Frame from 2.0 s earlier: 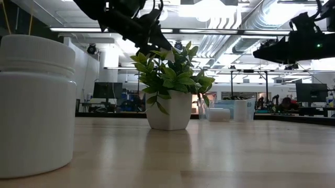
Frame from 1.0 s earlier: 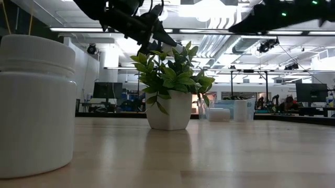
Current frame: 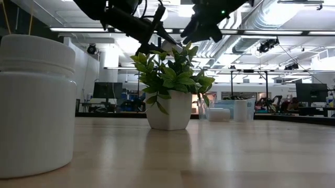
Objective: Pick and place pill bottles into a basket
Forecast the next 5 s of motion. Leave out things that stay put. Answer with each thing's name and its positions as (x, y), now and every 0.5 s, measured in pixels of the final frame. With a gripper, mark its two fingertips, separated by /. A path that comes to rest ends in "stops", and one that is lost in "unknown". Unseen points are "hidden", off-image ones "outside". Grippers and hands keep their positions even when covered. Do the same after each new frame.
white pill bottle: (172, 49) (171, 46) (173, 42) (174, 39) (174, 39) (174, 39) (174, 40) (174, 41) (175, 42) (181, 47) (190, 51)
robot's left gripper: (170, 49)/(176, 39) (171, 47)/(177, 37) (172, 44)/(177, 33) (173, 42)/(178, 30) (174, 40)/(178, 29) (173, 41)/(178, 30) (173, 41)/(178, 30) (172, 43)/(179, 27) (170, 44)/(175, 27) (164, 39)/(168, 26) (149, 32)/(152, 26)
robot's right gripper: (184, 43)/(182, 37) (179, 52)/(177, 45) (174, 46)/(173, 39) (175, 47)/(173, 40) (176, 49)/(175, 42) (175, 48)/(174, 41) (175, 47)/(174, 42) (176, 47)/(175, 42) (177, 48)/(177, 43) (181, 51)/(182, 49) (189, 53)/(190, 55)

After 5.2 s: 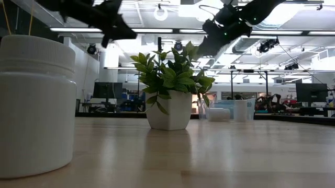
white pill bottle: (194, 53) (202, 55) (206, 57) (209, 61) (211, 65) (211, 68) (214, 87) (218, 98) (217, 103) (217, 108) (215, 114)
robot's left gripper: (136, 34)/(138, 31) (113, 29)/(113, 29) (103, 29)/(103, 29) (92, 33)/(92, 33) (86, 30)/(86, 30) (86, 28)/(86, 28) (86, 34)/(86, 33) (86, 35)/(86, 35) (86, 37)/(86, 36) (86, 38)/(86, 37) (86, 40)/(86, 38)
robot's right gripper: (192, 54)/(193, 56) (201, 57)/(201, 60) (204, 58)/(204, 61) (207, 62)/(207, 65) (211, 67)/(211, 70) (210, 69)/(210, 71) (213, 87)/(213, 89) (218, 99)/(217, 101) (220, 103)/(219, 104) stops

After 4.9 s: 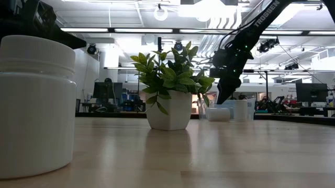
robot's left gripper: (86, 39)/(86, 39) (86, 42)/(86, 41) (86, 46)/(86, 45) (85, 47)/(85, 47) (85, 47)/(85, 47) (85, 49)/(85, 48) (83, 51)/(83, 51) (84, 52)/(83, 46) (91, 28)/(87, 13) (107, 10)/outside (112, 5)/outside
robot's right gripper: (219, 104)/(218, 104) (209, 76)/(210, 78) (201, 19)/(201, 21) (221, 21)/(221, 22) (255, 23)/(255, 23) (259, 35)/(259, 35) (259, 43)/(259, 43) (256, 51)/(256, 51) stops

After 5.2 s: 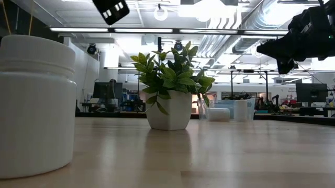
white pill bottle: (34, 107) (34, 107) (34, 107) (34, 107) (34, 107) (34, 107) (30, 106) (31, 104) (26, 62) (78, 30) (124, 12)
robot's left gripper: outside outside outside (88, 67)/outside (95, 82)/outside (101, 95)/outside (82, 91)/outside (78, 87)/(6, 53) (66, 56)/(8, 14) (109, 14)/outside (138, 4)/outside

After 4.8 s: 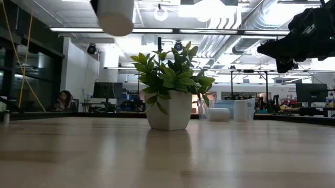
white pill bottle: (116, 9) (139, 17) (166, 16) (185, 15) (199, 16) (194, 23) (189, 29) (190, 35) (192, 33) (194, 32) (195, 31)
robot's left gripper: (129, 5)/outside (145, 14)/outside (168, 13)/outside (192, 7)/outside (200, 11)/outside (192, 21)/(199, 10) (187, 27)/(194, 16) (188, 34)/(196, 23) (190, 33)/(197, 21) (191, 35)/(198, 23) (192, 31)/(198, 18)
robot's right gripper: (258, 52)/(258, 52) (258, 52)/(257, 52) (258, 43)/(255, 52) (259, 23)/(253, 37) (244, 20)/(241, 30) (222, 29)/(221, 30) (205, 36)/(207, 33) (195, 39)/(197, 34) stops

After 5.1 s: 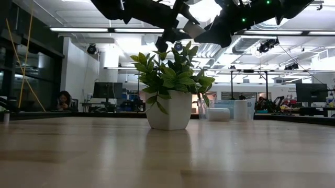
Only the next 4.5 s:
white pill bottle: (195, 31) (195, 31) (195, 34) (198, 34) (200, 34) (202, 34) (204, 37) (207, 42) (213, 51) (219, 67)
robot's left gripper: (192, 31)/(198, 18) (192, 31)/(198, 18) (194, 34)/(200, 21) (193, 36)/(202, 16) (184, 25)/(195, 4) (176, 6)/(179, 1) outside (97, 19)/(96, 18) (88, 43)/(88, 42) (88, 42)/(88, 41)
robot's right gripper: (195, 40)/(198, 35) (195, 39)/(198, 35) (195, 40)/(198, 37) (195, 38)/(197, 35) (197, 41)/(200, 38) (203, 40)/(206, 38) (205, 42)/(207, 41) (207, 47)/(210, 45) (213, 54)/(216, 54) (220, 70)/(223, 70)

